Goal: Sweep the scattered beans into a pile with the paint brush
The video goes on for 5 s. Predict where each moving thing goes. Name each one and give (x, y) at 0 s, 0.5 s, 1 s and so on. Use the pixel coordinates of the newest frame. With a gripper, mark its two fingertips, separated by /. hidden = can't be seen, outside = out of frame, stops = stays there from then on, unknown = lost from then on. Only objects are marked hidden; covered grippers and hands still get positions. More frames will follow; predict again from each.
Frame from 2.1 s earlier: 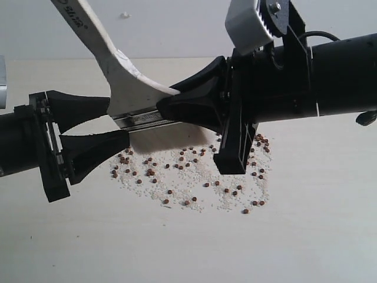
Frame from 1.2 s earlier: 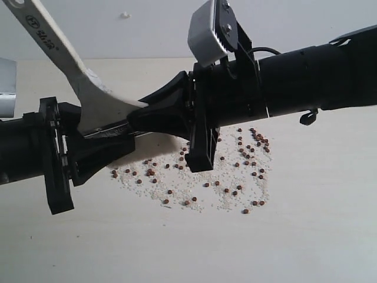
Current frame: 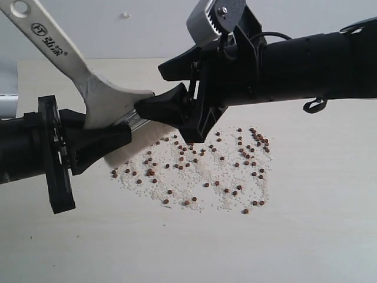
wooden paint brush: (97, 96) (97, 84) (107, 103) (110, 109) (111, 109) (110, 107) (110, 108) (111, 109) (111, 110) (113, 110) (114, 110)
robot's left gripper: (131, 127)/(135, 136) (127, 117)/(132, 125) (133, 138)/(137, 147) (140, 150)/(142, 160) (140, 147)/(142, 157) (139, 145)/(142, 155) (140, 146)/(142, 156) (140, 148)/(142, 158) stops
robot's right gripper: (137, 113)/(159, 77) (139, 88)/(167, 54) (125, 73)/(145, 33) (84, 74)/(95, 39) (77, 86)/(88, 56) (48, 102)/(64, 68) (44, 109)/(60, 77) (34, 90)/(50, 65) (36, 86)/(52, 62) (39, 79)/(47, 66) (41, 80)/(45, 73)

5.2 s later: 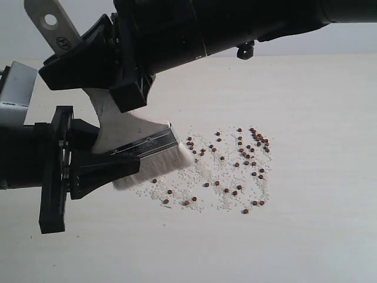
wooden paint brush: (115, 110) (129, 105) (149, 96) (198, 68) (270, 65) (356, 92) (364, 114) (319, 112) (298, 116) (282, 116) (257, 120)
robot's left gripper: (139, 145)/(143, 166) (137, 137)/(145, 166) (136, 136)/(144, 165) (138, 147)/(143, 179) (133, 144)/(133, 145) outside outside outside stops
robot's right gripper: (44, 78)/(47, 73) (54, 75)/(57, 69) (82, 60)/(85, 55) (136, 33)/(140, 29) outside outside outside (315, 45)/(322, 45) (298, 67)/(304, 67) (285, 66)/(291, 67) (258, 70)/(263, 71)

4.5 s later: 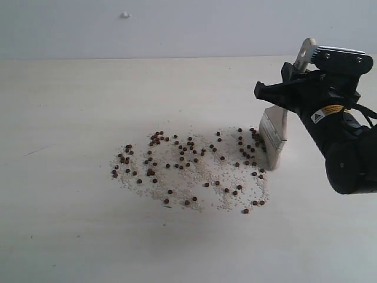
wooden paint brush: (282, 116) (257, 120) (256, 105) (272, 81) (268, 87) (255, 98) (241, 109) (241, 106) (262, 83) (309, 94) (331, 115)
robot's right gripper: (285, 66)/(291, 67) (258, 70)/(263, 71) (256, 62)/(261, 62) (293, 26)/(299, 25) (267, 44)/(272, 43) (250, 54)/(254, 53) (218, 80)/(221, 78) (225, 53)/(228, 51) (241, 19)/(245, 18) (322, 38)/(327, 40) outside

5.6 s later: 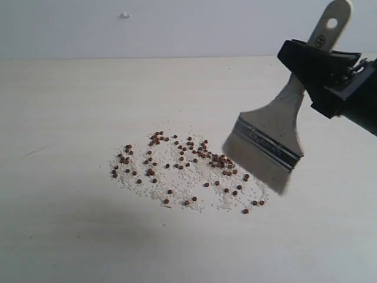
wooden paint brush: (281, 116) (214, 109) (153, 108) (111, 119) (91, 132) (113, 136) (154, 133) (163, 131) (153, 131) (147, 127) (141, 116)
brown beans with white grains: (189, 172) (189, 172) (189, 172) (189, 172) (189, 172) (192, 172) (198, 172) stops
robot's right gripper: (281, 47)/(285, 46) (223, 53)/(228, 53) (131, 48)/(138, 47) (92, 68)/(99, 67) (80, 80)/(87, 79) (116, 94)/(122, 94) (161, 92)/(167, 93) (182, 92)/(189, 92) (160, 88)/(166, 88) (152, 84)/(159, 84) (145, 63)/(151, 62)

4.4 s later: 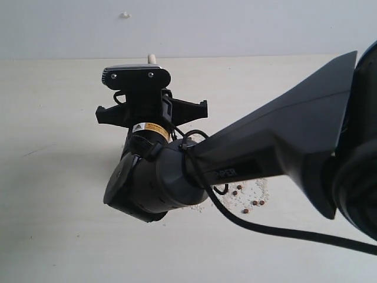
wooden paint brush: (148, 130) (142, 119) (147, 118) (170, 118) (168, 162) (169, 155) (172, 155) (177, 159) (185, 156) (191, 145) (194, 124)
robot's right gripper: (156, 86)/(162, 86) (148, 67)/(155, 66) (136, 64)/(144, 63) (149, 62)/(155, 60) (138, 114)/(143, 110) (144, 111)/(149, 108) (127, 119)/(132, 116) (141, 123)/(145, 120) (163, 109)/(168, 107) (168, 102)/(173, 99) (167, 77)/(173, 75)

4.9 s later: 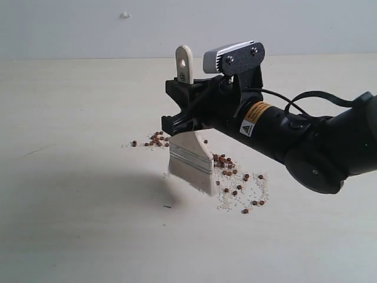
wooden paint brush: (188, 134) (218, 84) (211, 57) (194, 63) (192, 77) (197, 94) (208, 79) (220, 57) (222, 60) (218, 80) (216, 91)
robot's right gripper: (167, 85)/(172, 83) (202, 32)/(207, 30) (186, 7)/(189, 4) (167, 32)/(169, 30) (167, 36)/(168, 34) (169, 64)/(170, 62) (169, 65)/(171, 64) (174, 17)/(176, 16) (220, 9)/(225, 8) (210, 32)/(216, 32) (195, 29)/(203, 28)

